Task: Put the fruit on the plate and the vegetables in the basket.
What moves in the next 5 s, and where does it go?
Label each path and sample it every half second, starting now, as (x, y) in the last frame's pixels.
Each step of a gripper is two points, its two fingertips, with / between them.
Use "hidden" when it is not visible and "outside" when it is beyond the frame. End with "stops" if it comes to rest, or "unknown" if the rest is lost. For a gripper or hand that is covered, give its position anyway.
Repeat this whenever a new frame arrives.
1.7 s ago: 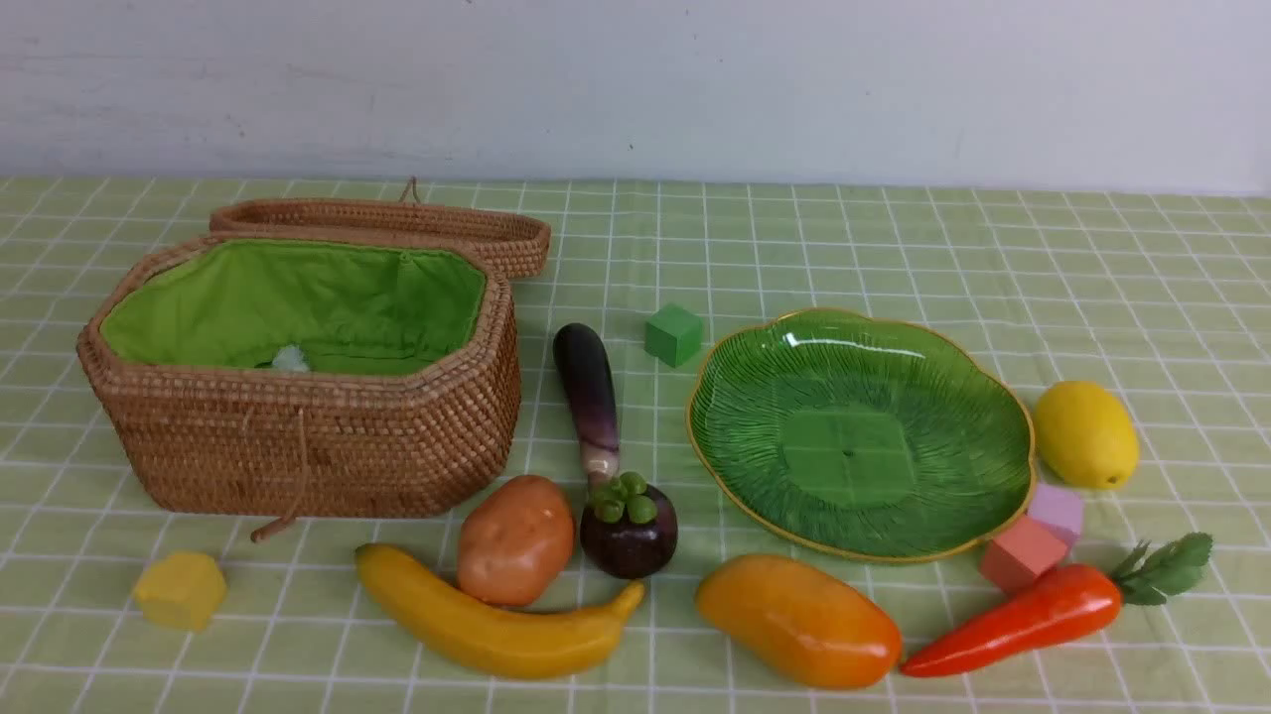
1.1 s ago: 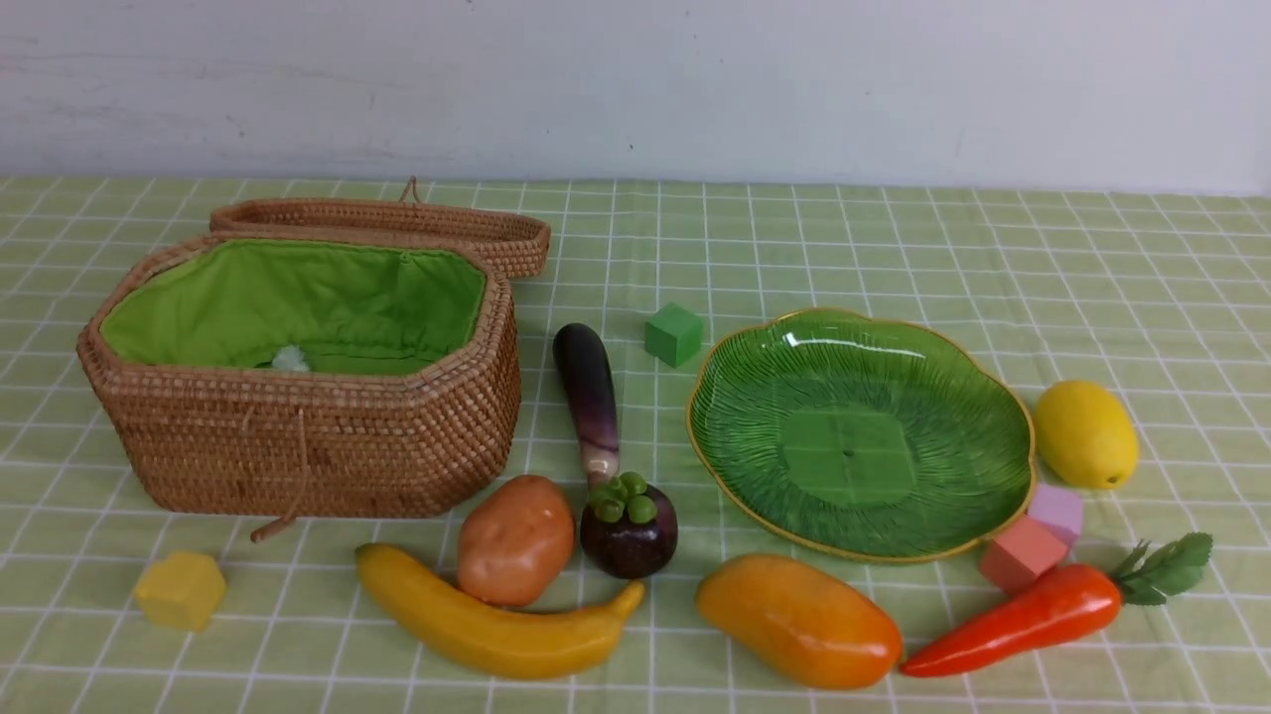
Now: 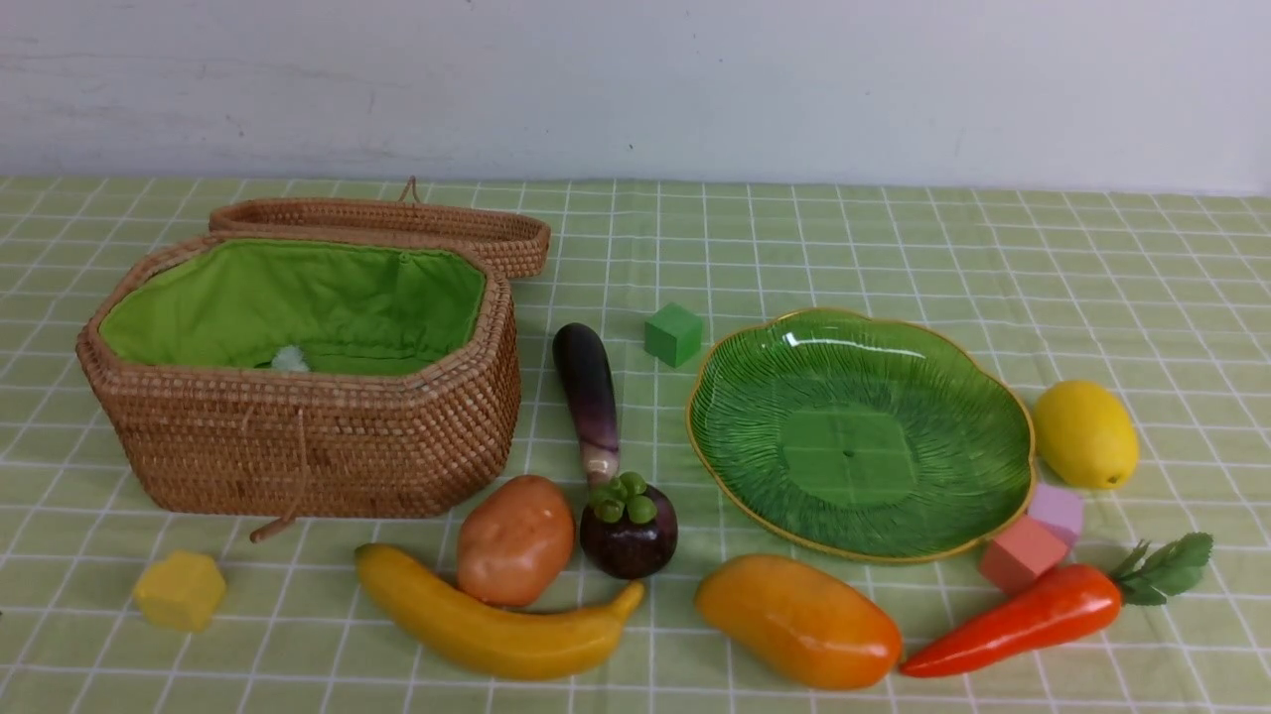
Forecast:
yellow banana: (496, 627) (496, 627) (496, 627) (496, 627) (496, 627) (496, 627) (481, 638) (461, 652) (649, 463) (828, 335) (872, 403)
robot's left gripper: outside (104, 626)/(104, 626) outside (446, 659)/(446, 660) (542, 654)/(543, 669) (583, 605)/(582, 697) (563, 652)/(558, 710) (528, 679)/outside (699, 381)/(731, 438) (924, 321)/(959, 354) (934, 372)/(970, 410)

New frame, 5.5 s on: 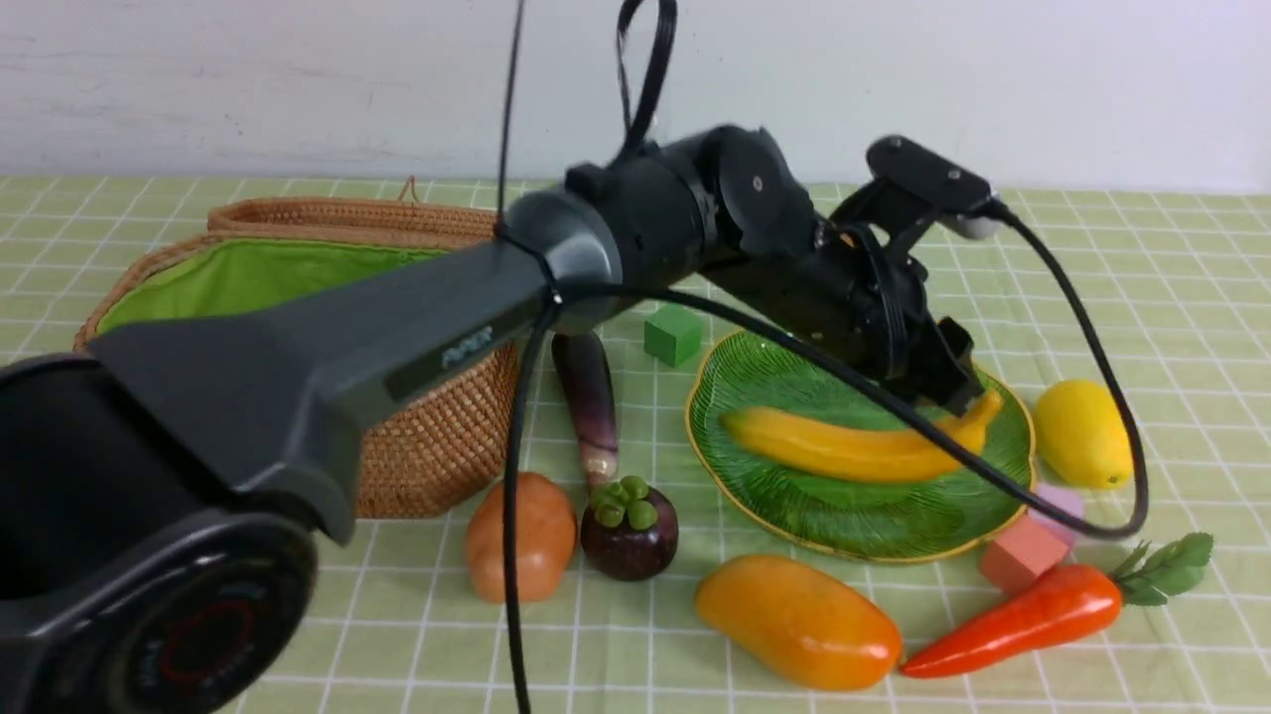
yellow banana: (864, 444) (894, 450) (856, 432) (842, 432) stops
brown potato: (520, 535) (520, 535) (520, 535) (520, 535) (519, 535) (512, 533) (518, 549) (499, 505) (355, 237) (264, 270) hidden
robot's left gripper: (927, 355)/(975, 392) (778, 249)/(779, 249) (492, 586)/(492, 586) (517, 557)/(556, 583) (487, 514)/(579, 553) (473, 527)/(555, 573) (467, 536)/(546, 579) (490, 533)/(585, 576) (272, 232)/(372, 270) (199, 269)/(301, 298) (194, 261)/(290, 257)

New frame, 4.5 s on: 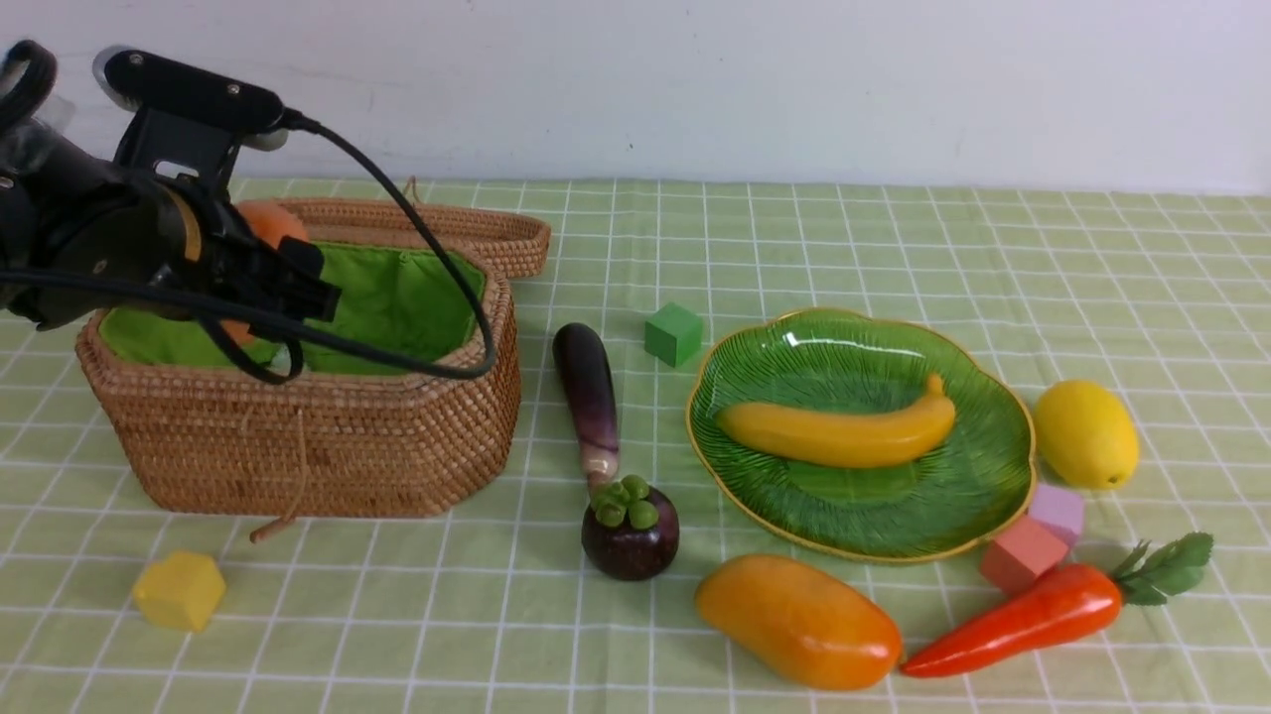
brown potato: (258, 272) hidden hidden hidden hidden hidden (387, 351) hidden hidden hidden hidden
dark purple mangosteen: (630, 528) (630, 528) (630, 528) (630, 528) (629, 529) (696, 496) (816, 449) (858, 483) (865, 492) stops
robot's left gripper: (198, 267)/(302, 297) (211, 272)/(298, 266) (623, 556)/(623, 556) (647, 492)/(690, 564) (642, 489)/(658, 567) (633, 492)/(649, 565) (834, 369)/(894, 416) (853, 412)/(916, 465) (762, 412)/(806, 431) (603, 412)/(672, 441) (577, 399)/(655, 426)

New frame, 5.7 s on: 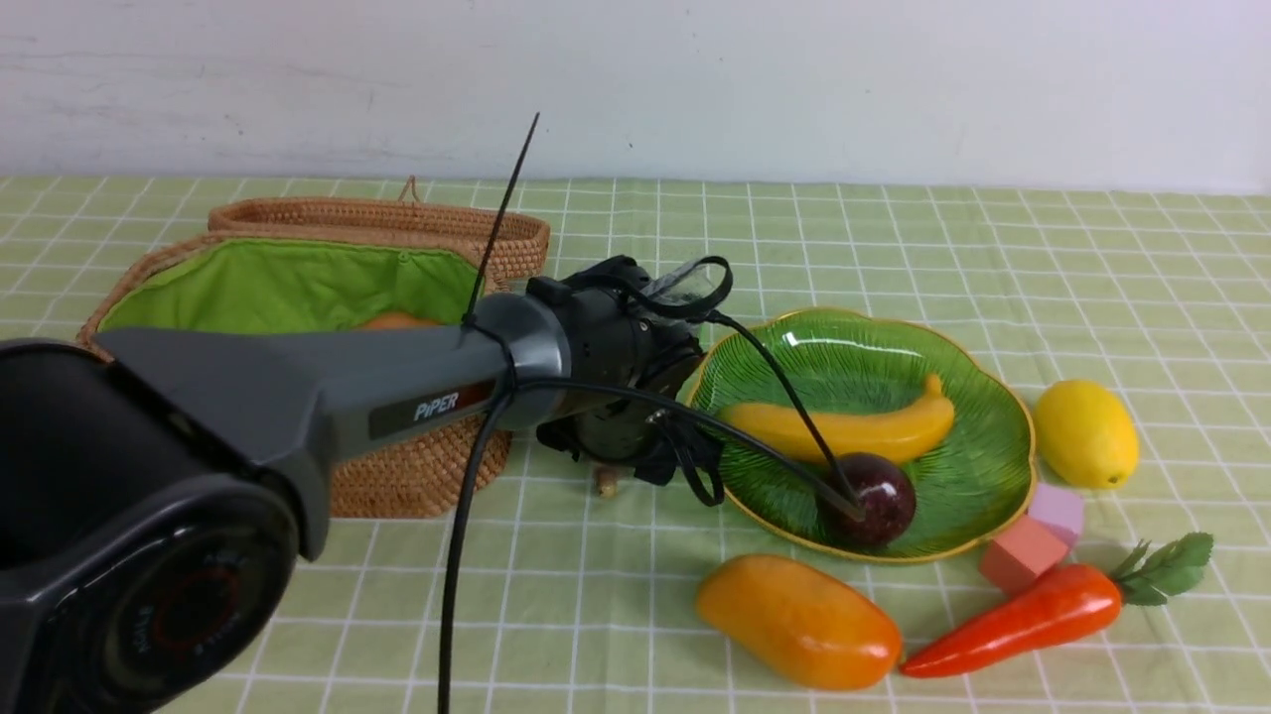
purple eggplant: (614, 401) (630, 391) (633, 333) (656, 298) (687, 223) (642, 153) (525, 125) (370, 185) (364, 231) (355, 242) (381, 373)
robot's left gripper: (584, 444)/(642, 463) (603, 450)/(635, 460) (606, 392)/(639, 402) (615, 381)/(650, 392) (644, 282)/(682, 295) (617, 218)/(654, 242) (430, 198)/(468, 222) (287, 241)/(320, 265) (284, 279)/(313, 304) (274, 293)/(302, 319) (256, 280)/(323, 328)

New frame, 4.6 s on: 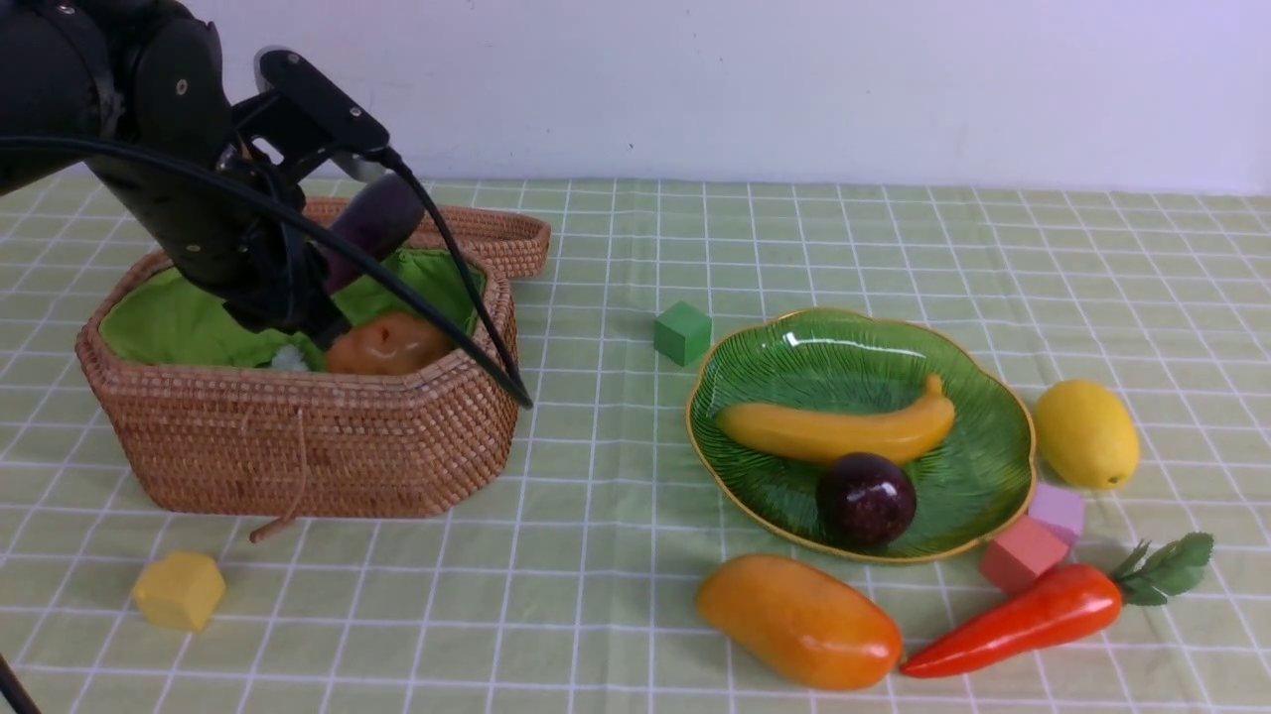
purple eggplant: (353, 244) (381, 373) stops
orange mango: (798, 621) (798, 621) (798, 621) (798, 621) (798, 621) (798, 621) (796, 627) (784, 635) (777, 616) (814, 517) (864, 393)
robot's left gripper: (271, 291)/(304, 321) (255, 274)/(325, 321) (499, 322)/(499, 322) (525, 442)/(526, 442) (141, 673)/(141, 673) (63, 693)/(63, 694) outside outside outside outside outside
robot's right gripper: outside outside outside (1224, 560)/(1237, 546) (865, 631)/(884, 608) (781, 657)/(845, 576) (775, 678)/(833, 607) (758, 689)/(818, 625) (744, 675)/(813, 620) (756, 609)/(829, 557) (857, 364)/(942, 354)

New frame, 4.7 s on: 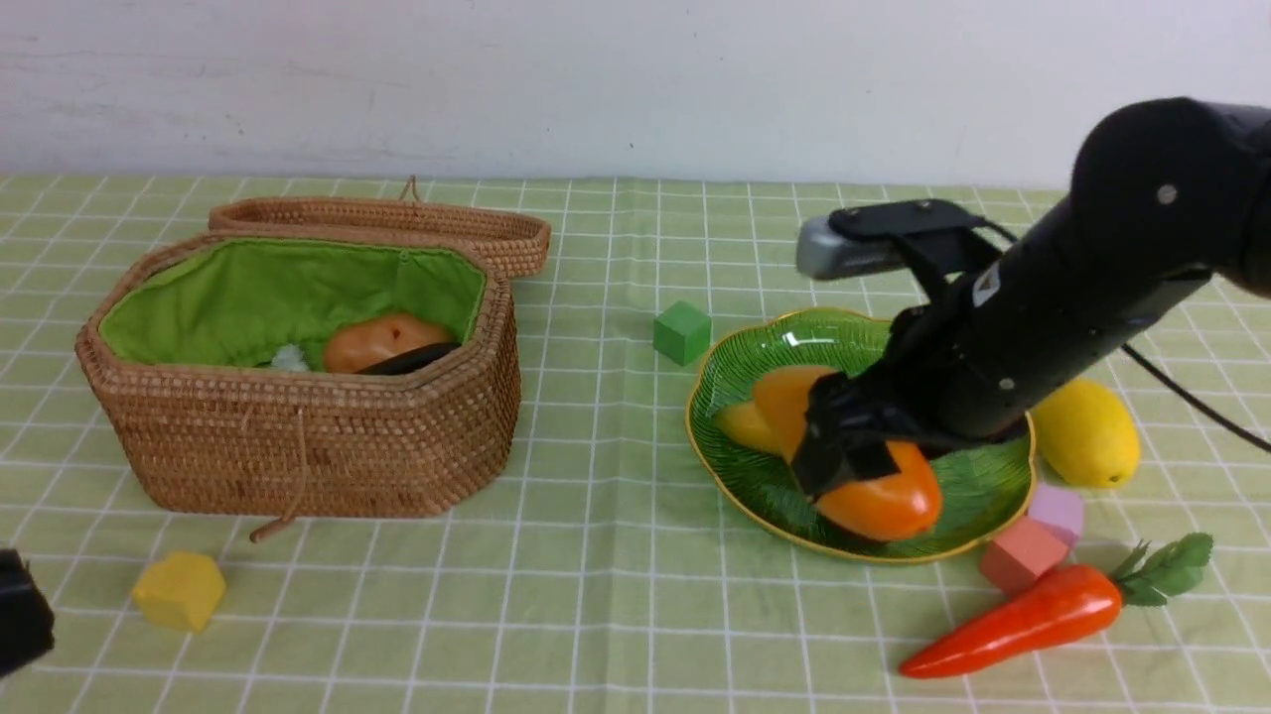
orange mango: (846, 452) (876, 353) (872, 336) (870, 363) (870, 373) (861, 376) (852, 379) stops
orange carrot with green leaves: (1053, 609) (1053, 609) (1053, 609) (1053, 609) (1058, 616) (1067, 627) (1077, 638) (1068, 649) (933, 578) (433, 260) (309, 268)
robot's left gripper: (49, 613)/(49, 613) outside outside outside (41, 659)/(42, 662) outside outside outside outside outside outside
robot's right gripper: (798, 491)/(880, 461) (865, 314)/(948, 310) (828, 345)/(905, 347) (865, 285)/(946, 283) (1107, 536)/(1122, 525) (1022, 650)/(1026, 575) (1022, 674)/(1007, 596) (1028, 701)/(1014, 652) (870, 626)/(882, 578) (312, 208)/(349, 170) (253, 231)/(297, 184)

